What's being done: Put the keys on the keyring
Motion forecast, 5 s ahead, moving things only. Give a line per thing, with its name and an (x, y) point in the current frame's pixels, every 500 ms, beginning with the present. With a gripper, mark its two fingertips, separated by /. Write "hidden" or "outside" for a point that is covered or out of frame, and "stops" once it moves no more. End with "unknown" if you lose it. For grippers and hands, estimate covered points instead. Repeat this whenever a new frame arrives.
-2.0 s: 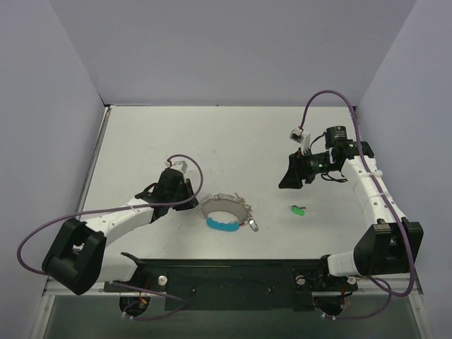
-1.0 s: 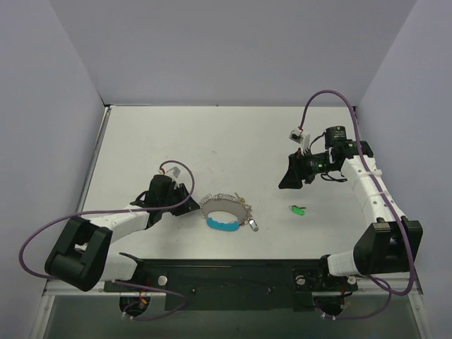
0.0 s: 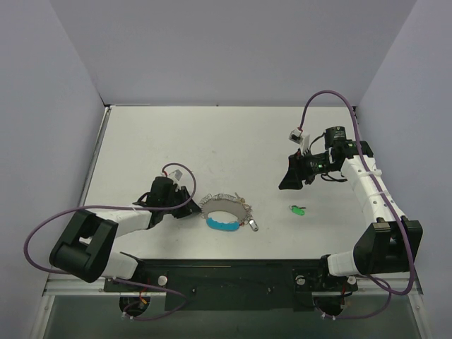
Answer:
metal keyring holder with blue handle: (225, 212) (226, 212) (226, 210) (219, 196) (211, 188) (216, 188) (222, 194) stops
robot's left gripper: (197, 211)/(200, 210) (201, 211)/(201, 211) (200, 202)/(200, 202) (202, 179)/(202, 179) (206, 169)/(206, 169) (214, 175)/(214, 175) (221, 176)/(221, 176) (224, 172)/(224, 172) stops
robot's right gripper: (280, 187)/(286, 181) (280, 187)/(286, 181) (280, 187)/(286, 181) (280, 188)/(285, 182) (273, 198)/(278, 188) (266, 198)/(262, 177) (250, 188)/(244, 169) (233, 185)/(230, 172) (227, 182)/(226, 175) (226, 178)/(225, 176) (224, 177)/(224, 175)

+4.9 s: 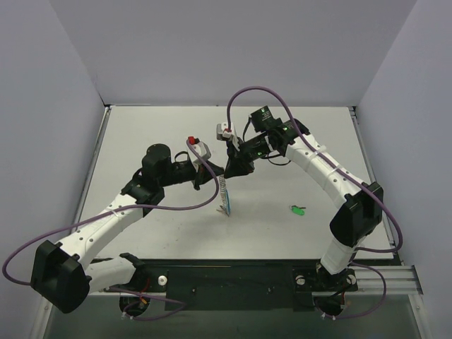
metal keyring holder with blue handle: (225, 195) (227, 196) (227, 200) (232, 203) stops
robot's left gripper: (224, 171)/(224, 171) (223, 171)/(223, 172) (212, 173)/(215, 177) (220, 174)/(224, 182) (229, 182)/(232, 189) (233, 189)/(233, 190) (234, 189)/(234, 189) (227, 193)/(227, 193) (228, 183)/(228, 183) (230, 185)/(230, 185) (231, 185)/(231, 185)
robot's right gripper: (224, 177)/(224, 175) (224, 178)/(224, 176) (229, 185)/(229, 183) (234, 190)/(234, 188) (234, 192)/(234, 190) (234, 192)/(234, 190) (235, 192)/(235, 191) (245, 185)/(245, 173) (237, 192)/(235, 181) (235, 189)/(234, 180) (232, 187)/(232, 182)

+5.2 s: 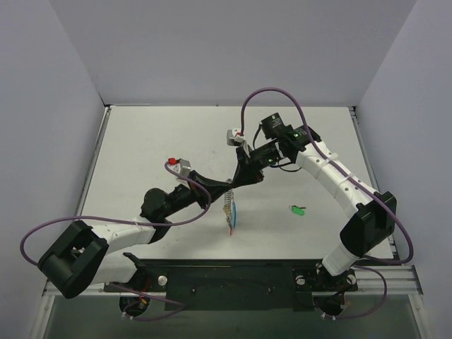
robot's right gripper: (231, 187)/(231, 185) (233, 187)/(233, 186) (235, 188)/(235, 186) (236, 188)/(236, 187) (236, 188)/(236, 187) (236, 188)/(236, 187) (237, 189)/(236, 187) (236, 189)/(236, 187) (236, 189)/(236, 187) (238, 192)/(237, 180) (264, 183)/(265, 166)

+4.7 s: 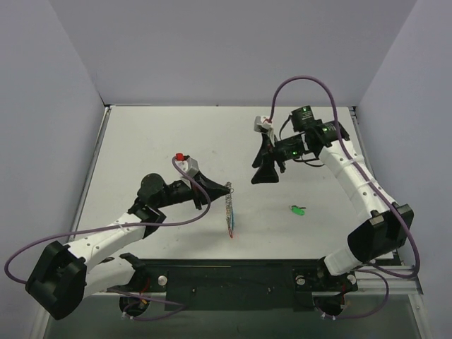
metal keyring holder with blue handle: (230, 208) (225, 208) (213, 188) (212, 201) (209, 199) stops
robot's left gripper: (229, 190)/(229, 190) (221, 184)/(221, 184) (214, 175)/(214, 175) (209, 179)/(209, 179) (205, 180)/(205, 180) stops
robot's right gripper: (251, 182)/(252, 167) (272, 184)/(277, 169) (297, 198)/(306, 191) (289, 205)/(298, 195) (286, 208)/(293, 199) (287, 210)/(293, 202) (289, 209)/(294, 201) stops

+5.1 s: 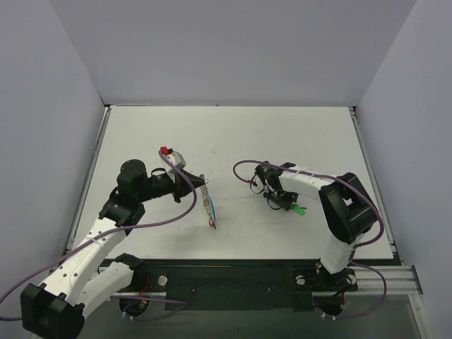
metal keyring holder with blue handle: (208, 201) (208, 201) (208, 201) (208, 201) (208, 199) (212, 199) (215, 196) (225, 199) stops
key with green tag: (298, 210) (298, 209) (299, 209) (299, 209) (301, 190) (294, 177) (272, 176) (263, 183) (252, 192) (251, 199) (245, 190)
robot's left gripper: (204, 181)/(204, 181) (204, 181)/(204, 181) (204, 181)/(204, 181) (204, 181)/(204, 181) (205, 181)/(205, 181) (208, 178)/(208, 178) (213, 177)/(213, 177) (224, 180)/(224, 180) stops
robot's right gripper: (291, 206)/(295, 201) (292, 206)/(295, 202) (293, 205)/(295, 202) (294, 204)/(295, 203) (301, 190)/(303, 189) (293, 169)/(294, 168) (276, 171)/(275, 168) (262, 180)/(261, 178) (254, 191)/(252, 189) (253, 196)/(251, 194) (249, 184)/(248, 181)

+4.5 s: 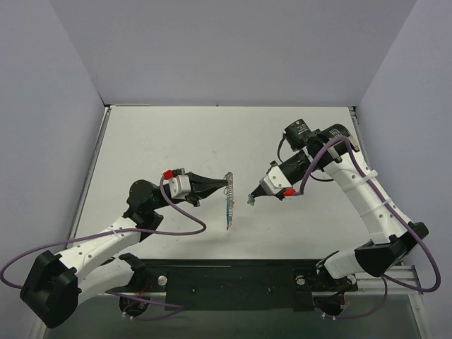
key with green tag: (251, 199) (245, 189) (239, 179) (238, 179) (238, 182) (236, 184) stops
robot's right gripper: (253, 196)/(251, 194) (249, 183)/(248, 181) (237, 173)/(238, 170) (237, 174)/(237, 172) (237, 179)/(237, 176) (235, 180)/(234, 177) stops

